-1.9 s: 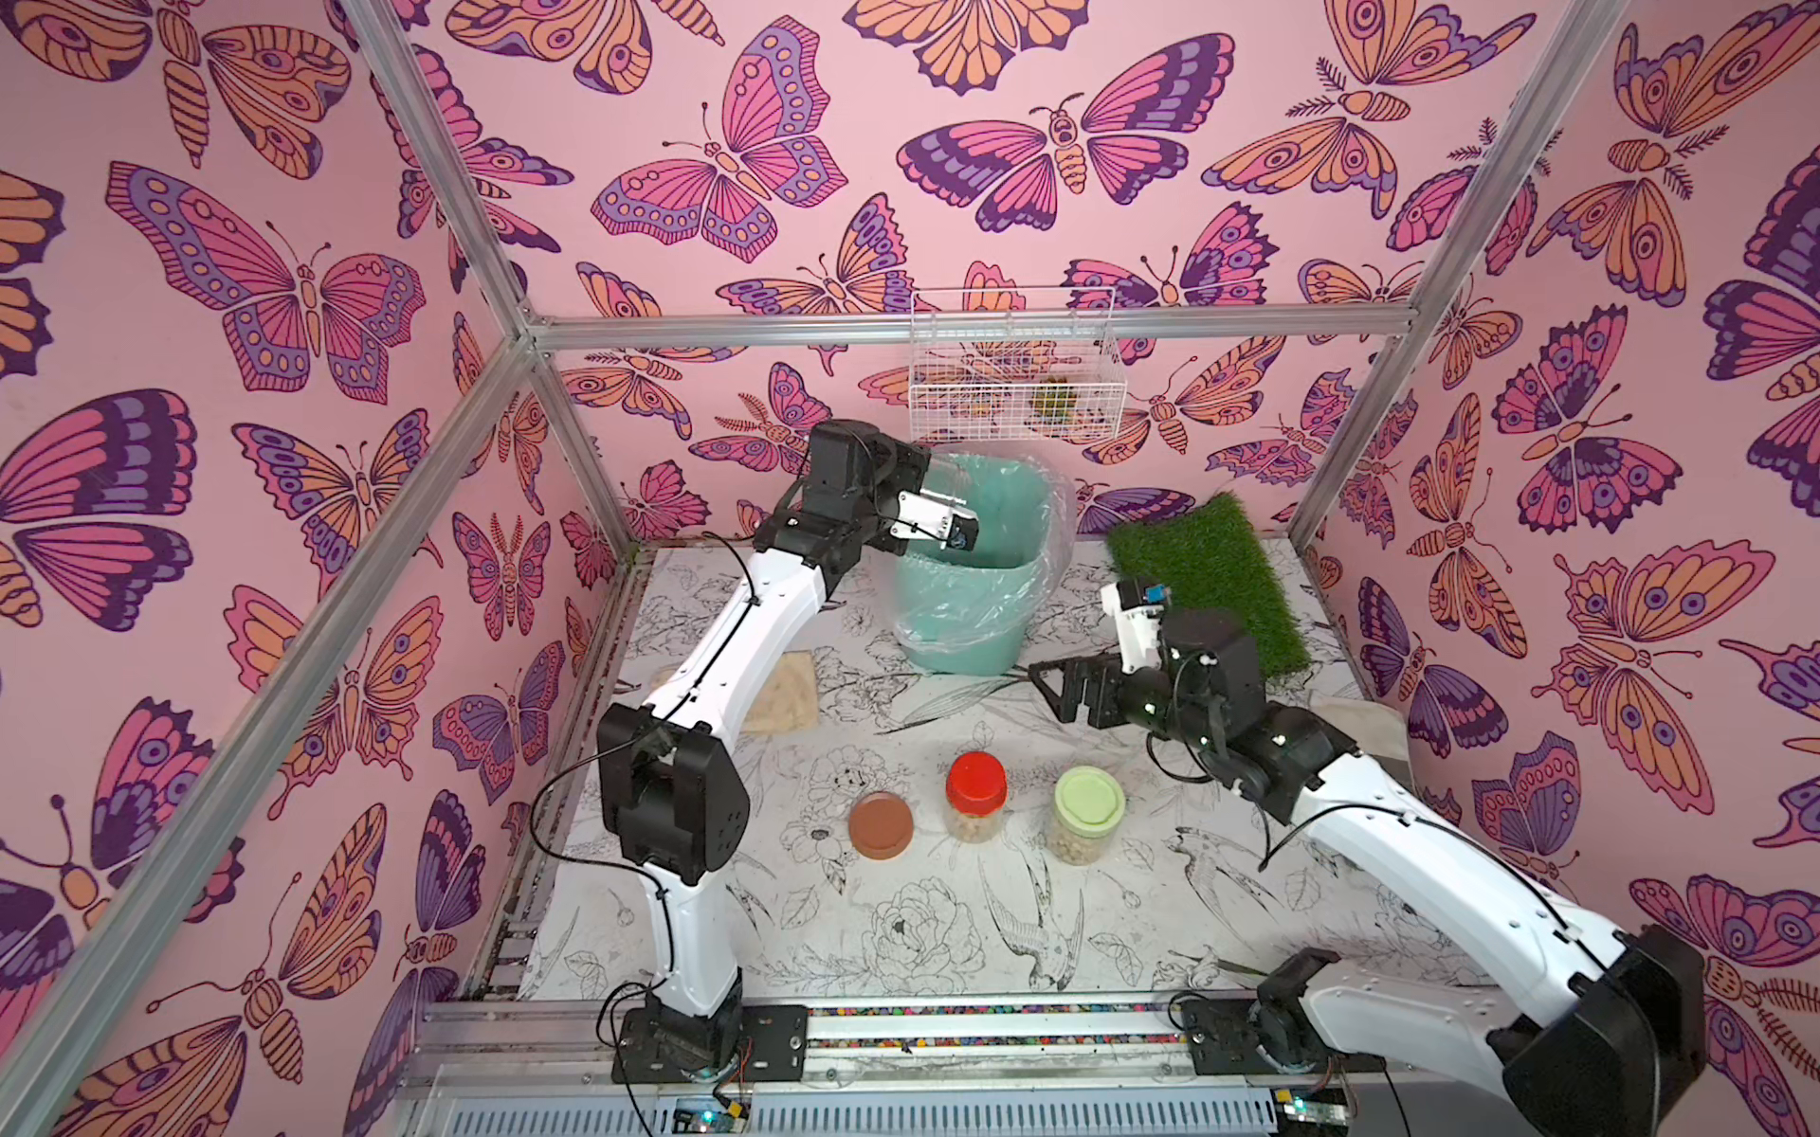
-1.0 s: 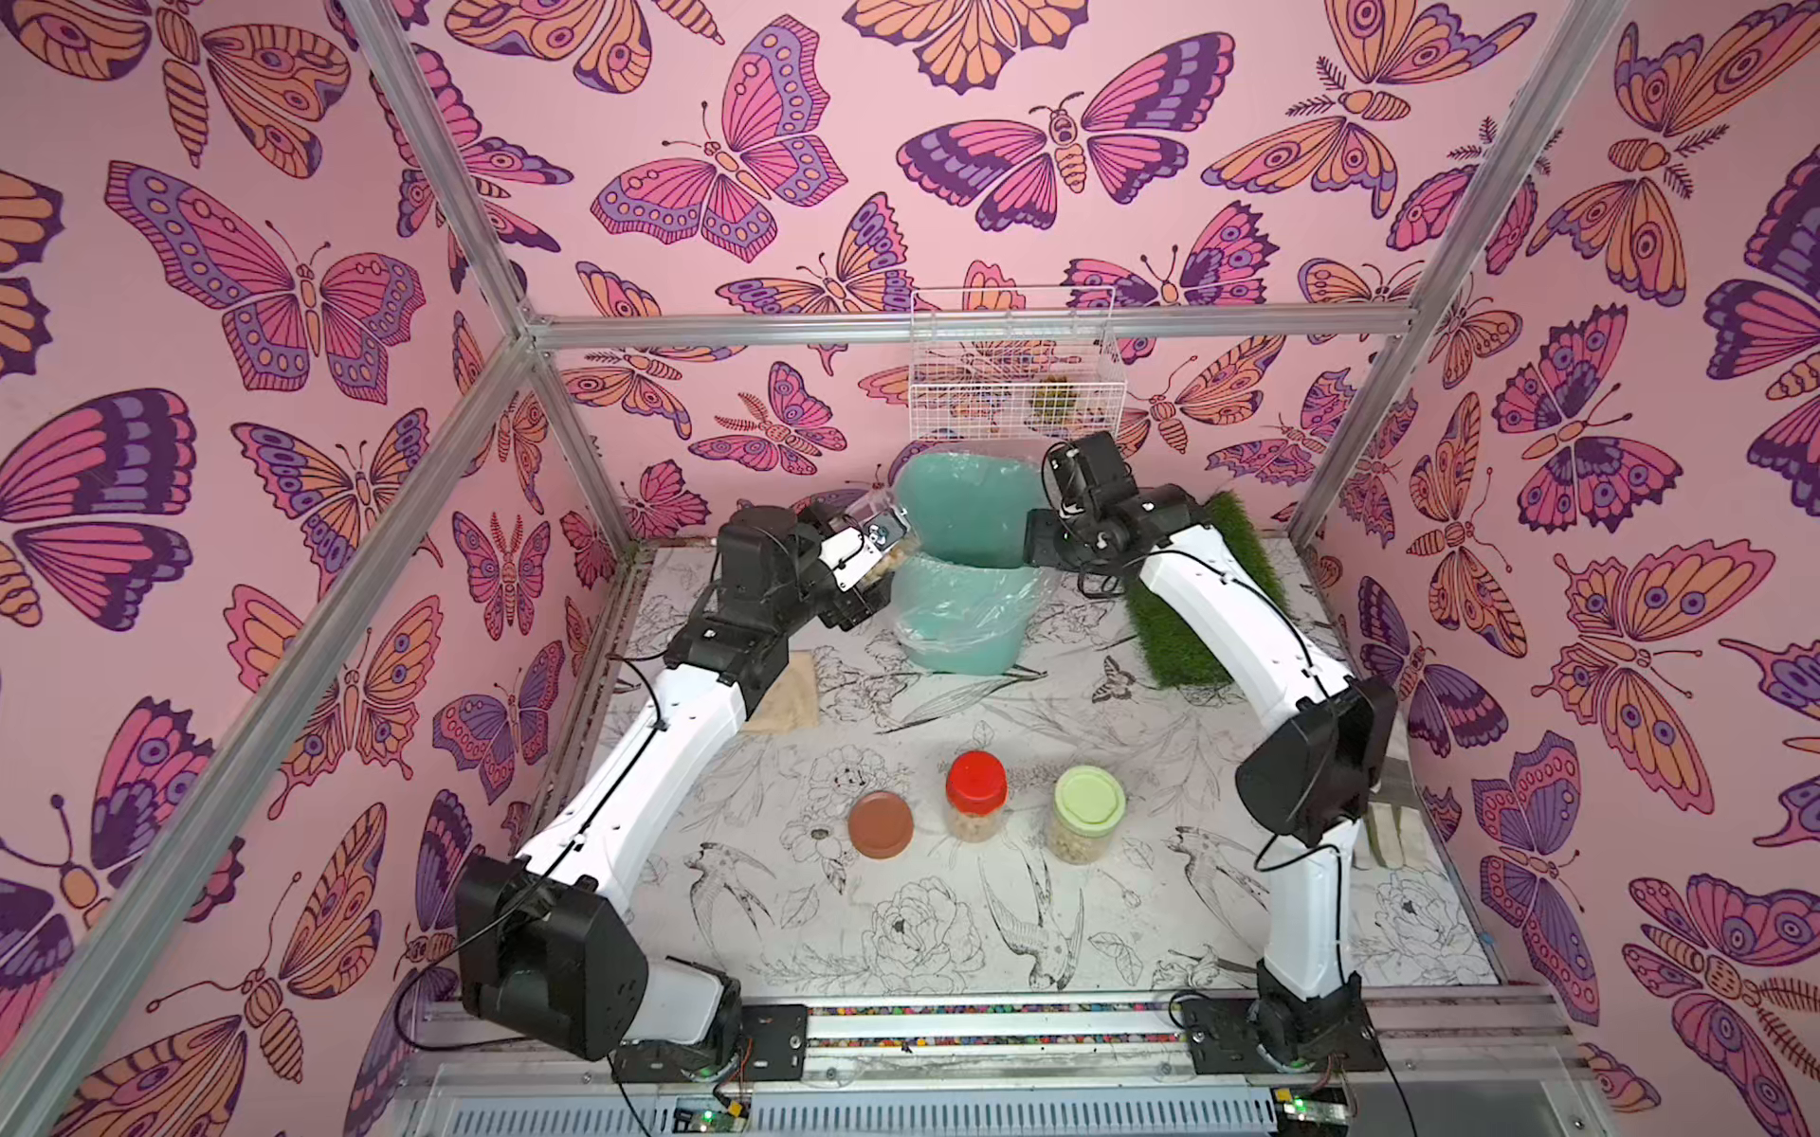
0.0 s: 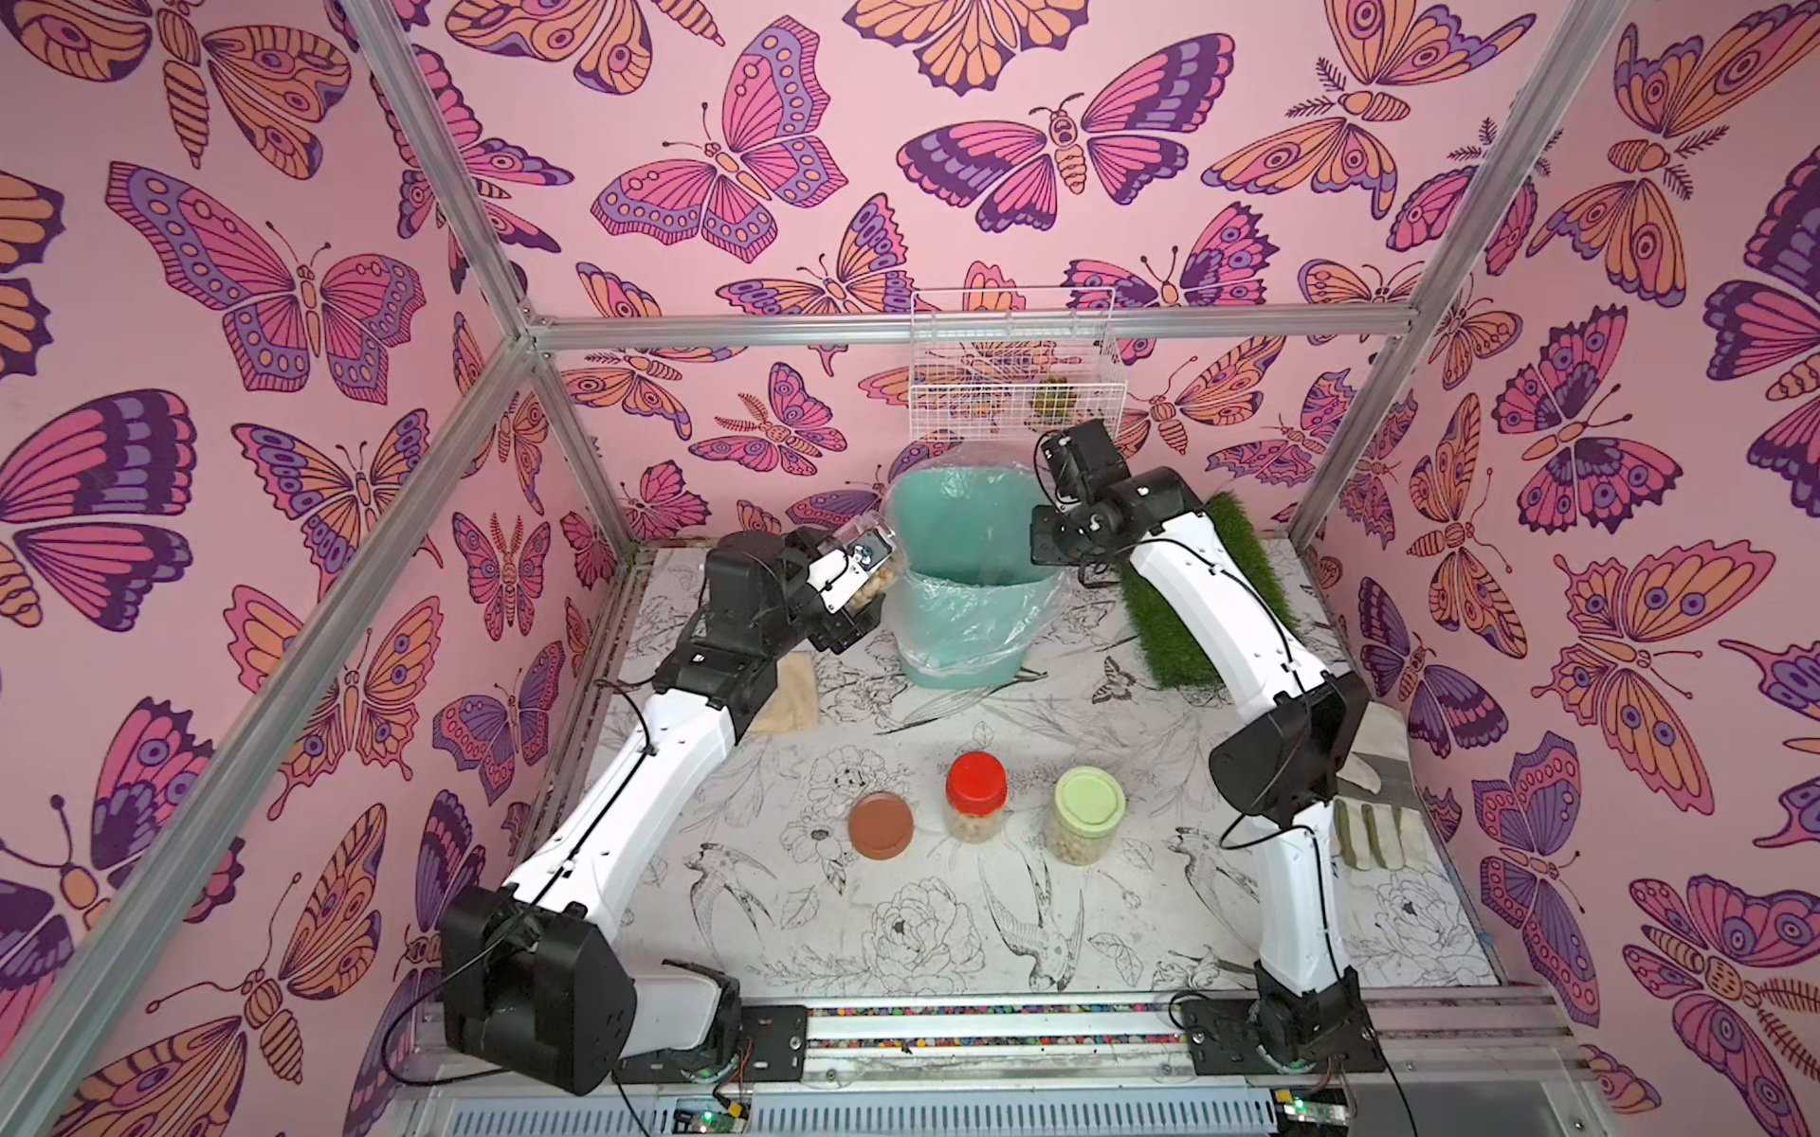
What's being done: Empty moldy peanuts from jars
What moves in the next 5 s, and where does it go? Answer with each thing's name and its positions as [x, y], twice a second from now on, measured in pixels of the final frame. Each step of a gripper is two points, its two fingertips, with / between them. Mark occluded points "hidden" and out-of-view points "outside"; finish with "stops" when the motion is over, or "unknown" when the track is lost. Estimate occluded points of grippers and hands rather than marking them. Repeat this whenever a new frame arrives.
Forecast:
clear plastic peanut jar: [873, 560] [867, 555] [866, 557] [865, 546] [882, 489] [944, 509] [949, 522] [911, 508] [873, 495] [894, 509] [939, 519]
robot's left gripper: [836, 536]/[881, 593] [830, 536]/[877, 593] [834, 538]/[879, 596] [830, 525]/[881, 580] [859, 455]/[884, 530] [959, 482]/[921, 538] [982, 494]/[934, 541] [952, 439]/[967, 512] [846, 495]/[911, 513] [854, 483]/[918, 523] [936, 451]/[931, 528]
robot's right gripper: [1051, 546]/[1054, 546] [1057, 557]/[1061, 557] [1046, 559]/[1081, 563] [1042, 567]/[1114, 576] [1055, 659]/[1119, 657] [1056, 663]/[1119, 660] [1055, 668]/[1117, 664] [1052, 669]/[1114, 665] [1046, 669]/[1107, 665] stops

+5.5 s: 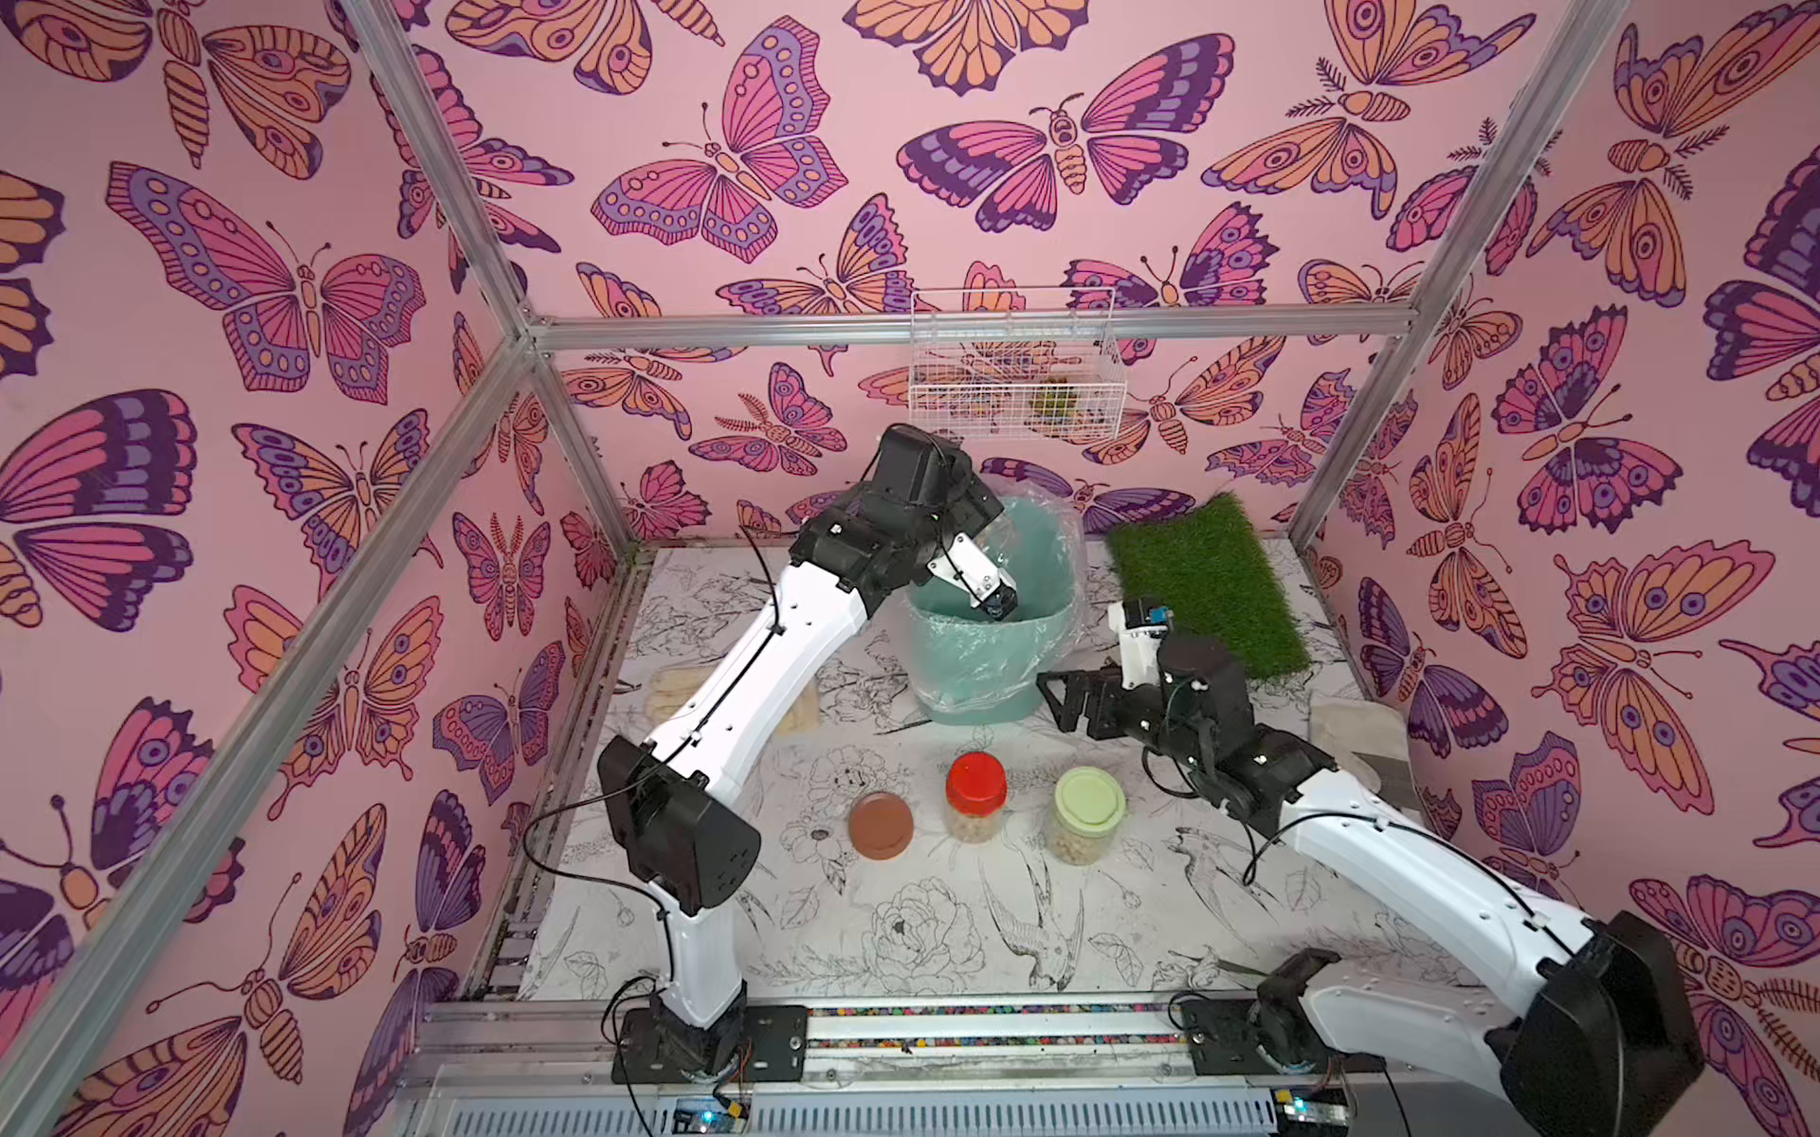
clear plastic peanut jar: [984, 529] [982, 535] [970, 537] [939, 516] [891, 496] [883, 504] [940, 498] [983, 528] [968, 505] [953, 482] [888, 521]
robot's left gripper: [991, 493]/[942, 541] [989, 520]/[939, 565] [979, 503]/[935, 554] [961, 495]/[930, 556] [844, 478]/[907, 523] [844, 493]/[905, 539] [944, 454]/[923, 523] [998, 496]/[948, 542] [994, 506]/[942, 551] [961, 459]/[955, 532] [849, 495]/[913, 540]

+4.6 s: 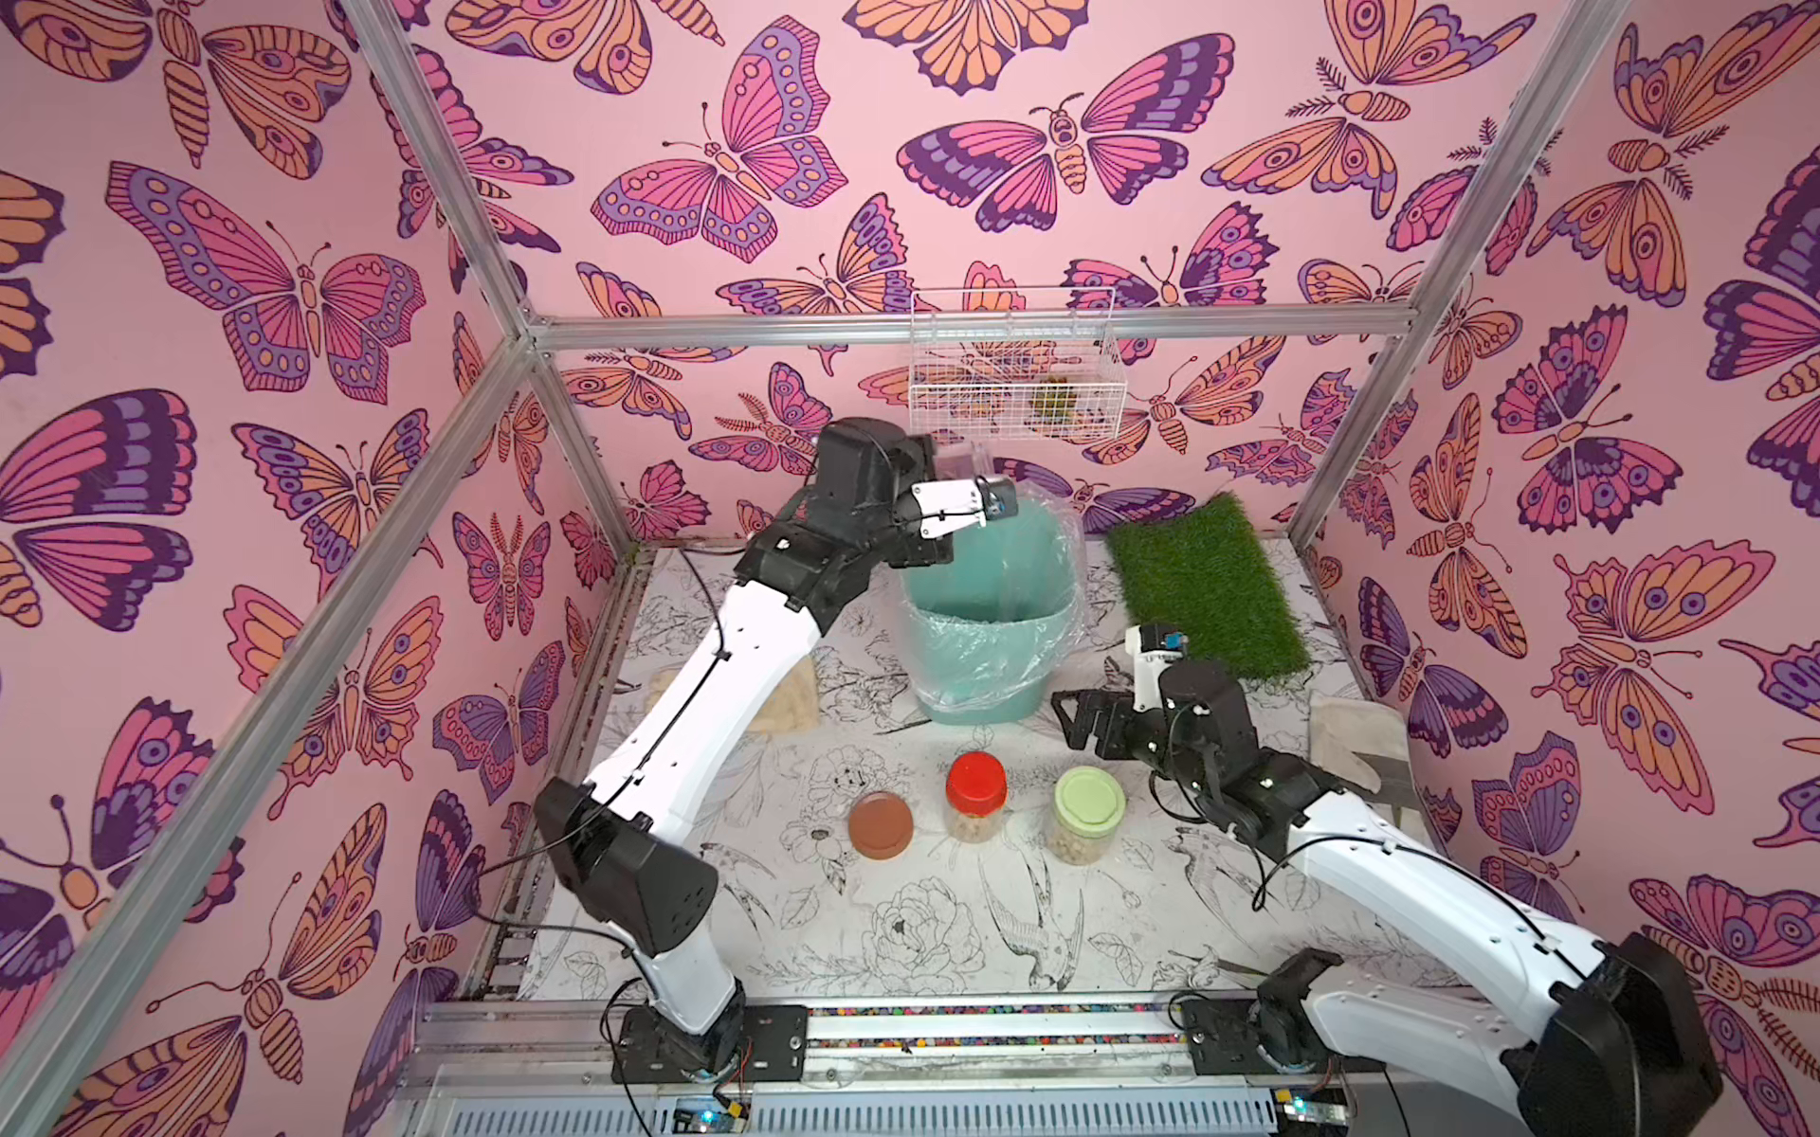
clear plastic peanut jar: [950, 478] [873, 532] [847, 534] [907, 508] [985, 521] [986, 537] [976, 530] [980, 506] [983, 482] stops
robot's left gripper: [933, 446]/[949, 521] [834, 524]/[900, 559] [807, 540]/[876, 565] [873, 481]/[898, 554] [981, 486]/[937, 540] [996, 489]/[946, 535] [986, 471]/[939, 519] [976, 465]/[931, 515] [976, 455]/[937, 508] [964, 486]/[924, 538] [956, 492]/[917, 545]

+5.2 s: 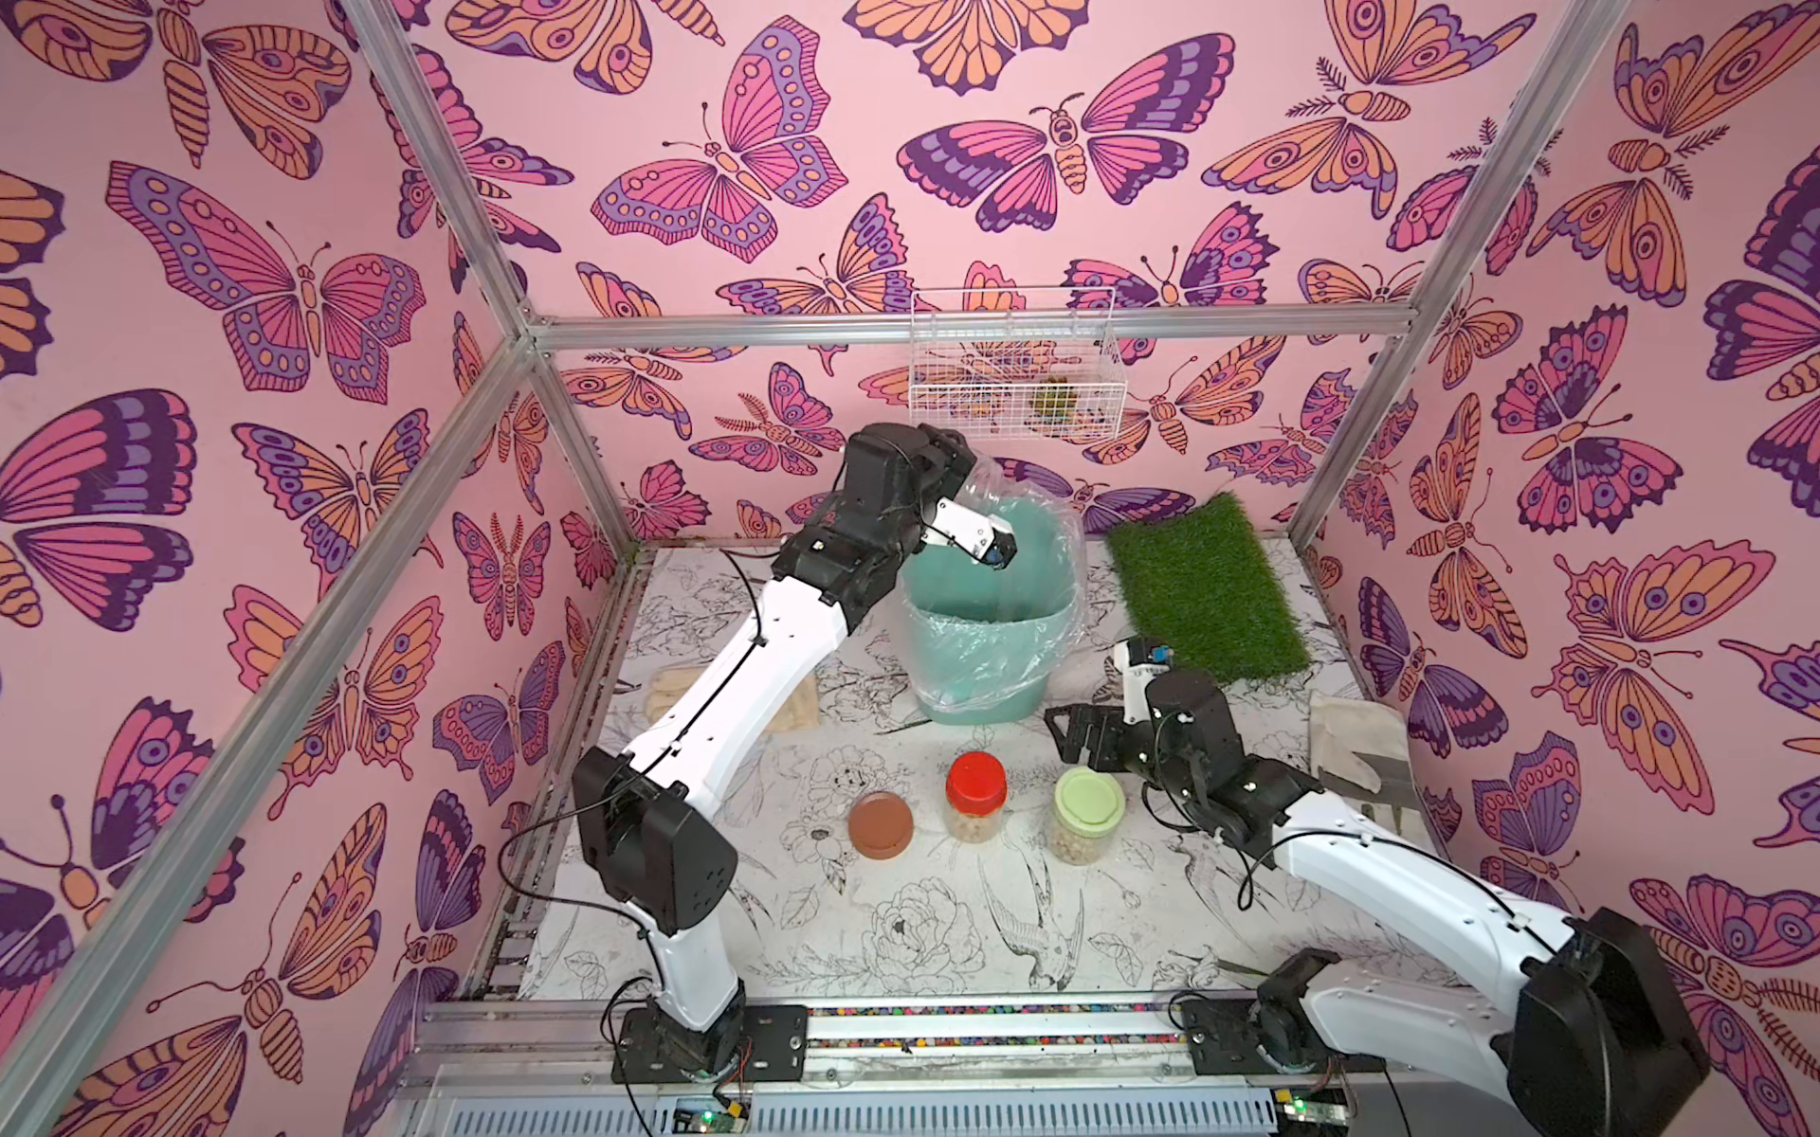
clear plastic peanut jar: [973, 486] [967, 520] [901, 516] [835, 512] [859, 465] [948, 491] [988, 512] [932, 509] [813, 517] [797, 491] [941, 478]
robot's left gripper: [961, 439]/[928, 498] [957, 478]/[928, 538] [880, 447]/[924, 511] [788, 510]/[859, 529] [835, 436]/[892, 497] [983, 473]/[941, 526] [987, 456]/[940, 507] [912, 485]/[920, 554] [753, 502]/[826, 520] [759, 491]/[832, 514] [928, 438]/[932, 515]

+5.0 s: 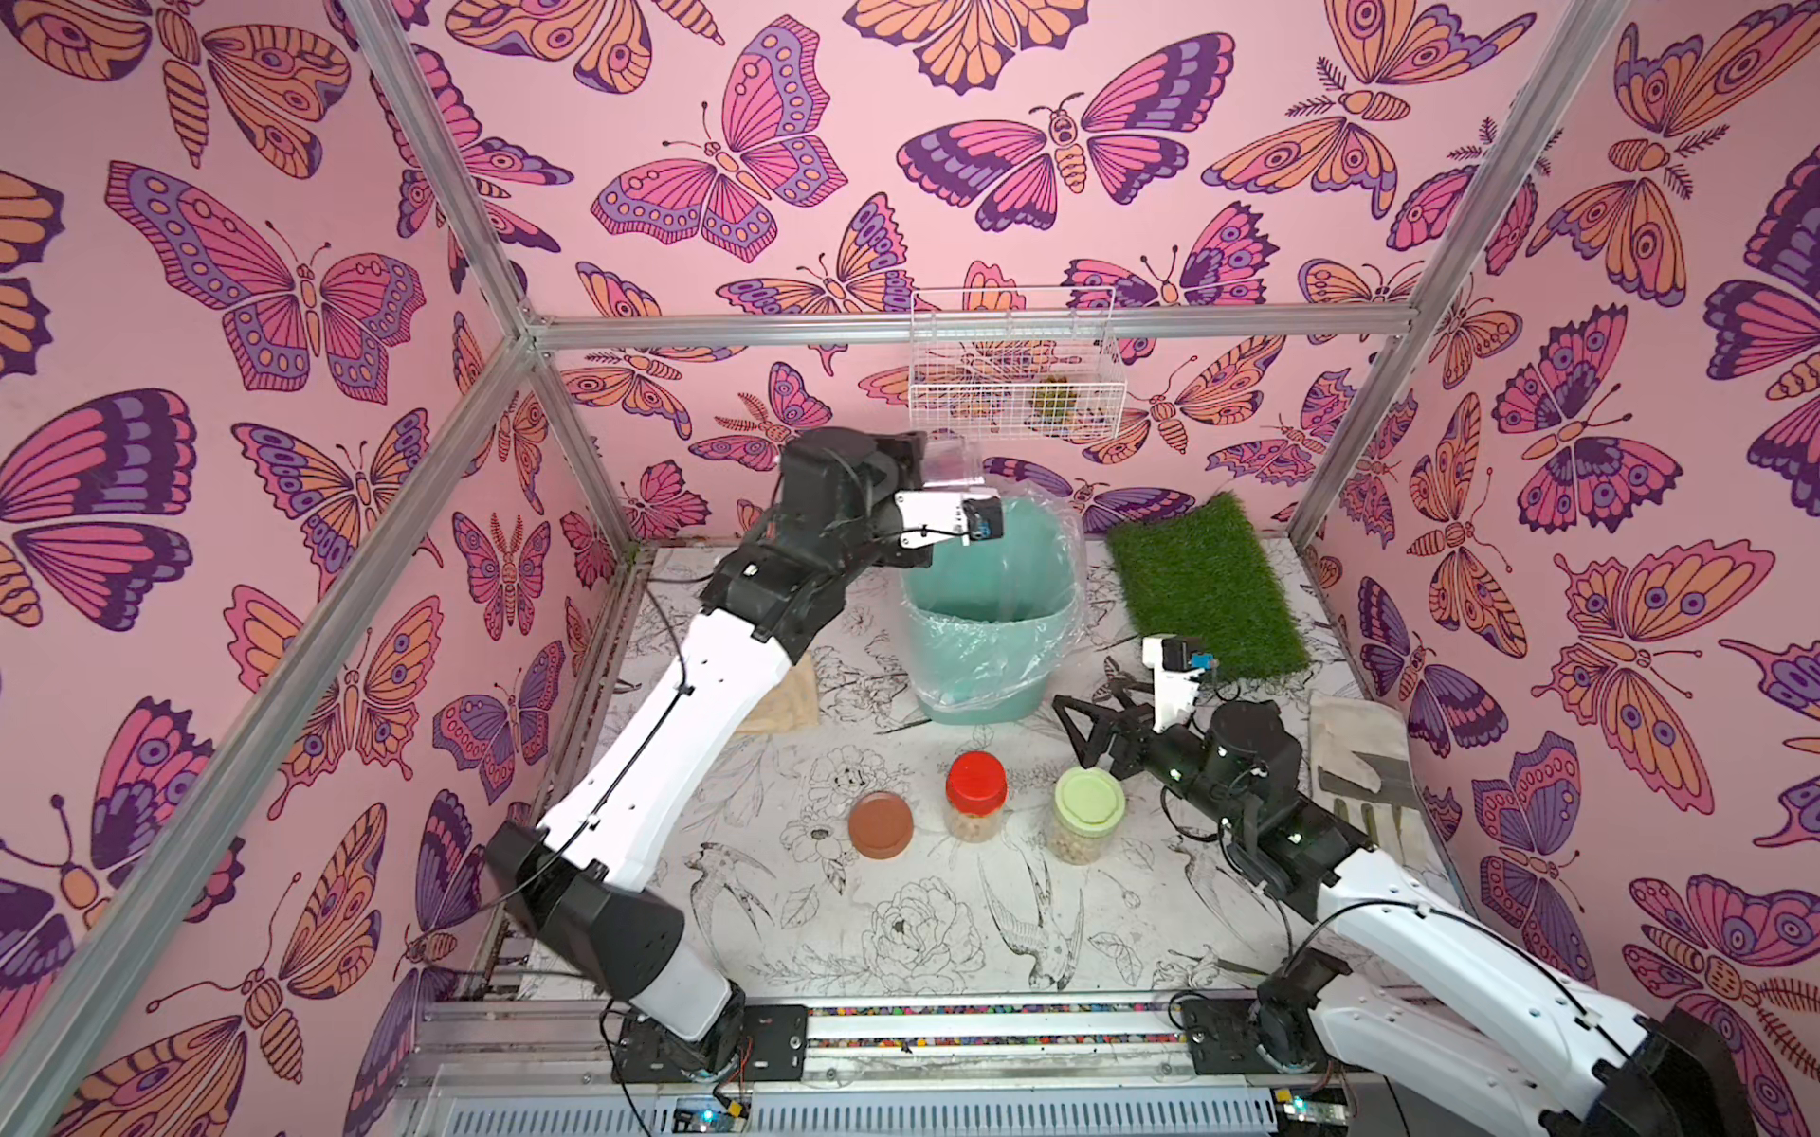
clear plastic peanut jar: [941, 478] [980, 516] [992, 529] [957, 500] [905, 554] [887, 621] [892, 659] [895, 673] [904, 675] [927, 674] [934, 701]
robot's left gripper: [927, 438]/[932, 515] [980, 486]/[933, 537] [982, 487]/[935, 538] [947, 471]/[933, 542] [867, 514]/[902, 581] [876, 592]/[911, 663] [890, 628]/[919, 702] [889, 654]/[917, 728] [891, 657]/[918, 731] [880, 651]/[916, 732] [832, 664]/[883, 735]
robot's right gripper: [1056, 701]/[1110, 684] [1052, 700]/[1106, 680] [1042, 702]/[1095, 680] [1034, 693]/[1084, 667] [1026, 670]/[1071, 645] [972, 613]/[1009, 595] [910, 653]/[946, 631] [904, 676]/[926, 662] [914, 675]/[922, 670] [931, 670]/[939, 665] [964, 663]/[972, 657]

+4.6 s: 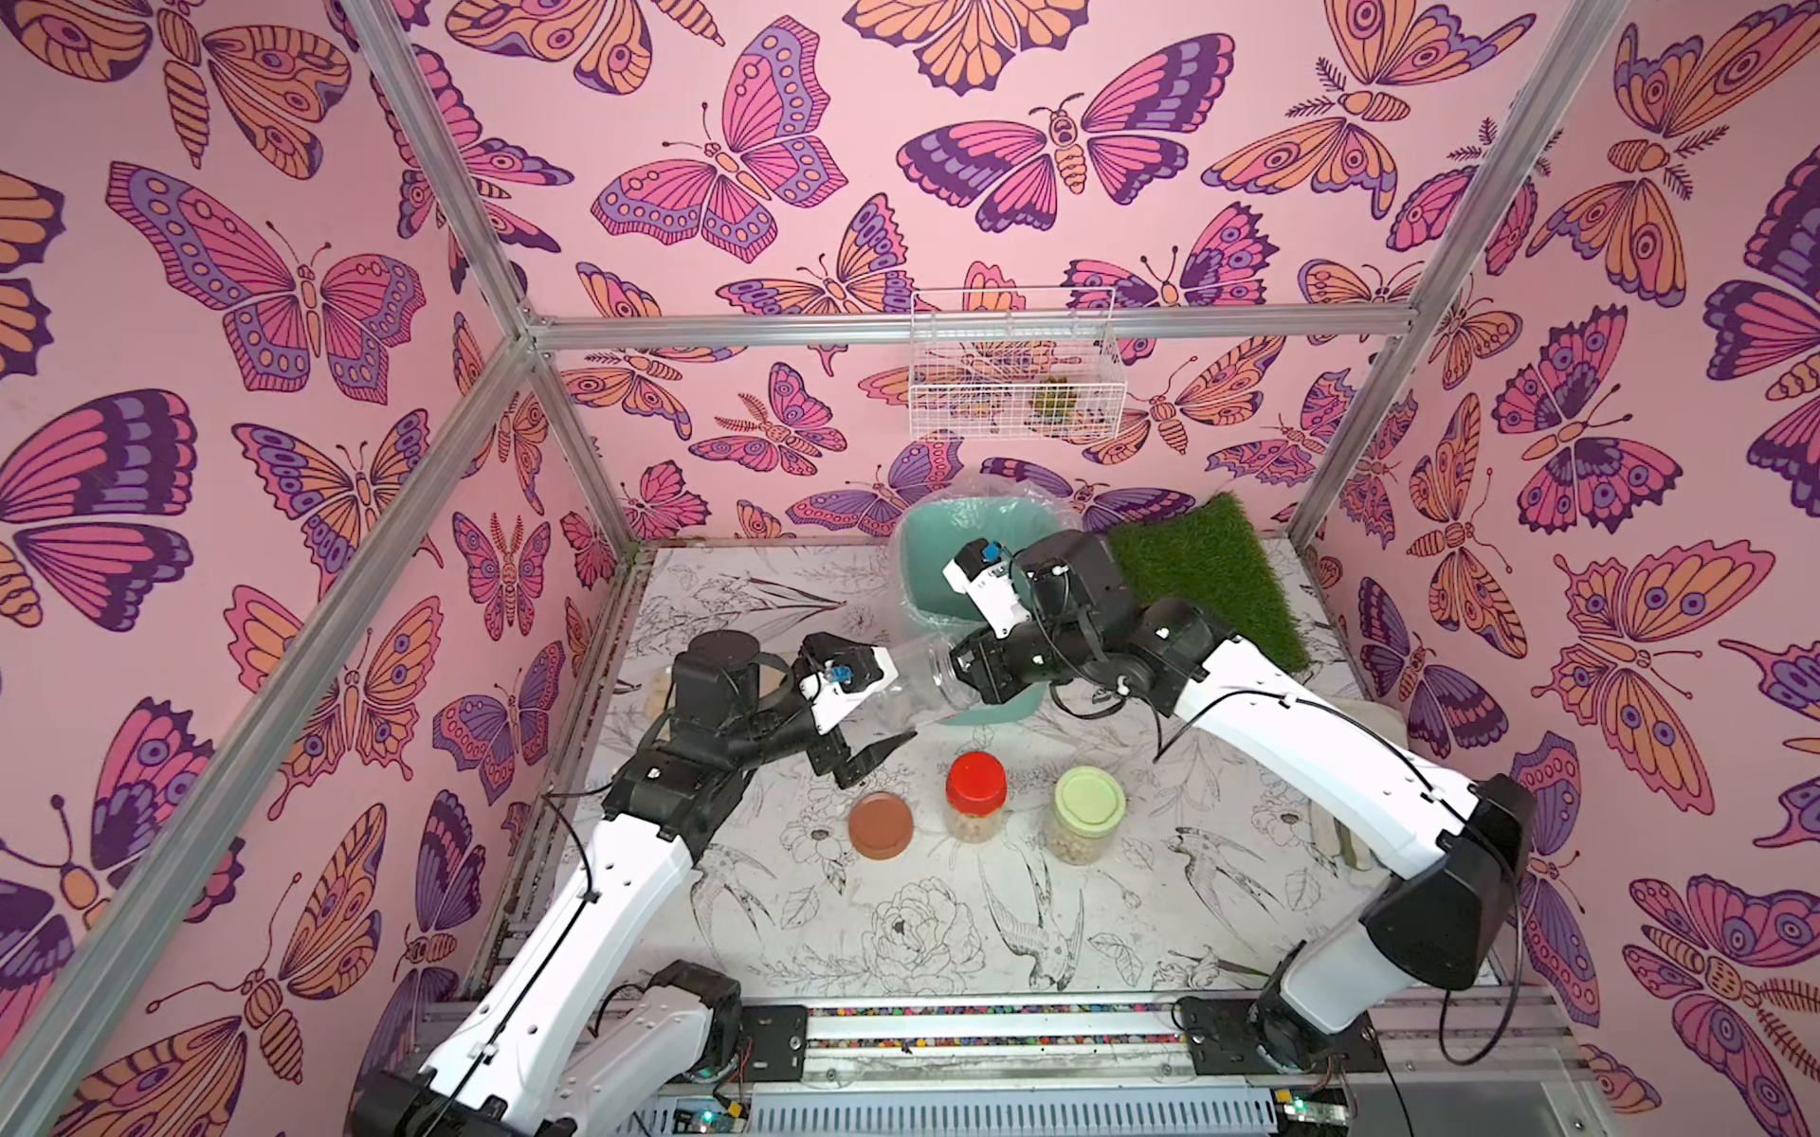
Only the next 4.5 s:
clear plastic peanut jar: [933, 674] [934, 708] [929, 736] [898, 736] [877, 738] stops
robot's left gripper: [876, 651]/[913, 732] [810, 660]/[869, 724] [721, 648]/[799, 667] [695, 663]/[776, 670] [677, 671]/[760, 674] [676, 670]/[760, 673] [676, 669]/[759, 672] [682, 654]/[766, 661] [689, 658]/[771, 668] [701, 661]/[783, 678]
robot's right gripper: [940, 666]/[948, 662] [967, 675]/[976, 668] [924, 717]/[931, 708] [884, 707]/[891, 698] [891, 713]/[897, 704] [882, 714]/[895, 694] [869, 710]/[898, 673] [866, 696]/[922, 635] [882, 805]/[924, 735] [940, 802]/[994, 736]

